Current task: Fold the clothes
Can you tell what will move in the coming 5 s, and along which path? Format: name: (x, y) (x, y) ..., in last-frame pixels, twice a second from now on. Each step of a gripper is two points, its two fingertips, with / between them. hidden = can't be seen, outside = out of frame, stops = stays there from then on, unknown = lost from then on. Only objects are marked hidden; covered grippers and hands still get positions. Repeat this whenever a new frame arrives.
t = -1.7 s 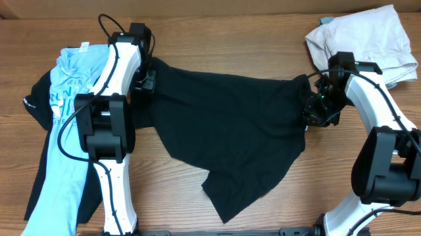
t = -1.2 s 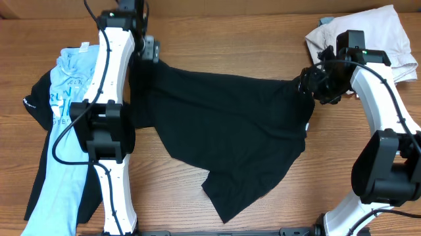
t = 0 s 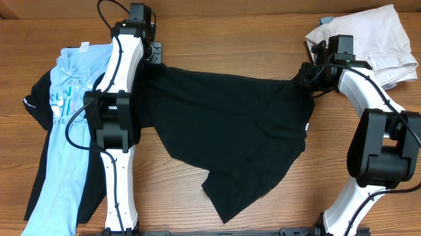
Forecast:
black t-shirt: (226, 127) (231, 123) stops
robot's left gripper: (150, 61)/(150, 61) (149, 61)/(149, 61) (132, 56)/(159, 55) (101, 27)/(139, 24) (115, 54)/(155, 52) (134, 111)/(164, 104) (128, 133)/(145, 124) (132, 125)/(142, 119) (136, 125)/(142, 122) (138, 136)/(138, 136) (124, 114)/(124, 114)
robot's right gripper: (297, 79)/(298, 80) (319, 78)/(319, 78) (312, 71)/(326, 78) (335, 58)/(357, 67) (323, 101)/(343, 108) (311, 128)/(331, 136) (308, 128)/(328, 135) (308, 127)/(328, 135) (308, 124)/(328, 132) (307, 127)/(327, 134) (303, 143)/(322, 152)

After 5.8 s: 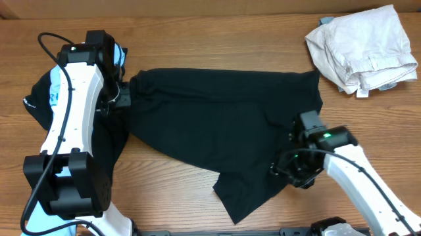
black t-shirt: (232, 125) (237, 123) (243, 121) (239, 122) (236, 123) stops
robot's left gripper: (118, 113)/(119, 112) (119, 110)/(119, 110) (128, 103)/(130, 103) (131, 103)/(134, 103) (132, 104)/(134, 103) (146, 127)/(165, 124) (147, 145)/(162, 145) (149, 142)/(160, 142) (153, 140)/(165, 141) (154, 144)/(167, 147) (151, 146)/(158, 147)
robot's right gripper: (269, 173)/(287, 182) (269, 170)/(285, 181) (293, 151)/(304, 164) (296, 143)/(311, 154) (271, 180)/(289, 188) (265, 193)/(283, 201) (263, 188)/(280, 196) (262, 187)/(279, 194) stops

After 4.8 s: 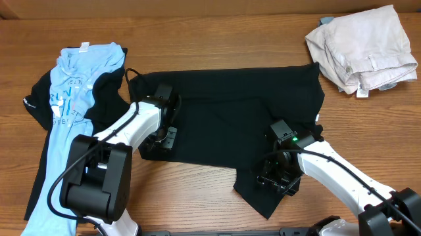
black t-shirt: (235, 123) (235, 123) (235, 123) (236, 122) (238, 122) (238, 120) (237, 117) (237, 112) (241, 100) stops
robot's left gripper: (153, 145)/(160, 147) (152, 144)/(156, 145) (146, 139)/(147, 139) (136, 115)/(136, 115) (136, 114)/(136, 114) (136, 114)/(136, 114) (136, 115)/(136, 115) (136, 114)/(136, 114) (135, 108)/(135, 108) (140, 81)/(140, 81) (132, 87)/(161, 83)
robot's right gripper: (260, 185)/(278, 192) (260, 184)/(278, 191) (261, 185)/(277, 191) (256, 196)/(272, 202) (261, 208)/(277, 213) (262, 210)/(267, 212) (271, 201)/(271, 201) (303, 152)/(303, 152) (322, 103)/(322, 103) (311, 90)/(311, 90) (298, 78)/(323, 90)

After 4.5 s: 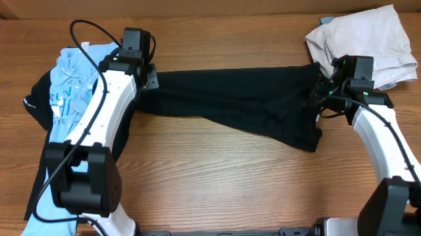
black t-shirt: (239, 99) (239, 99) (238, 99) (237, 99) (237, 99) (236, 99) (226, 99) (219, 98) (220, 98) (222, 98) (226, 99)
robot's left gripper: (140, 81)/(140, 81) (132, 87)/(161, 83) (117, 86)/(146, 81) (128, 89)/(155, 88) (132, 89)/(157, 89) (145, 94)/(145, 94) (131, 80)/(131, 80) (137, 79)/(137, 79) (145, 80)/(145, 80) (146, 81)/(146, 81) (162, 81)/(162, 81)
robot's right gripper: (311, 90)/(311, 90) (298, 78)/(323, 90) (295, 87)/(321, 99) (295, 88)/(321, 100) (297, 93)/(324, 105) (299, 95)/(321, 105) (299, 98)/(321, 108) (296, 97)/(320, 108) stops

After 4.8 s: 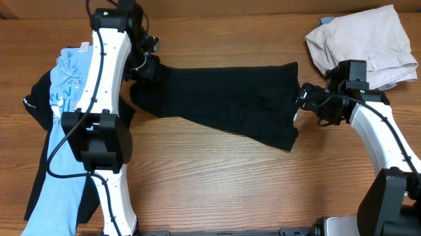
black t-shirt: (223, 98) (232, 100) (237, 101) (237, 101) (237, 101) (237, 101) (236, 103) (245, 108) (244, 109) (240, 109) (232, 109)
robot's left gripper: (149, 82)/(150, 82) (188, 77)/(188, 77) (199, 83)/(226, 94) (195, 58)/(224, 70) (179, 54)/(209, 63) (171, 53)/(202, 61) (170, 55)/(201, 63) (157, 53)/(188, 60) (148, 52)/(179, 57) (146, 50)/(178, 54) (145, 47)/(177, 51)
robot's right gripper: (295, 99)/(319, 111) (295, 99)/(319, 112) (294, 100)/(320, 113) (292, 96)/(317, 109) (281, 105)/(302, 117) (265, 101)/(283, 109) (273, 107)/(274, 107) (307, 112)/(307, 113) (283, 95)/(283, 95) (202, 99)/(215, 98) (202, 93)/(232, 91)

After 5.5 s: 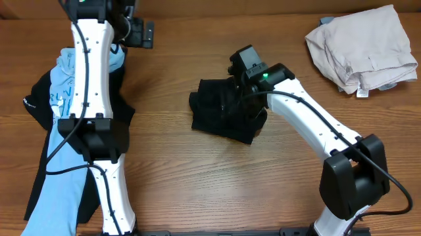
black t-shirt: (228, 109) (224, 112) (221, 115) (221, 117) (221, 117) (221, 117) (221, 117) (219, 109) (216, 105) (215, 109) (215, 108)
robot's left gripper: (118, 42)/(150, 41) (106, 43)/(139, 41) (106, 43)/(139, 41) (106, 43)/(139, 41) (114, 57)/(144, 55) stops
robot's right gripper: (224, 108)/(241, 107) (214, 122)/(214, 122) (190, 140)/(210, 132) (217, 92)/(234, 91) (212, 92)/(224, 92) (214, 88)/(218, 88) (210, 96)/(214, 95) (207, 77)/(207, 77) (177, 78)/(195, 75) (212, 95)/(231, 95) (225, 134)/(225, 134)

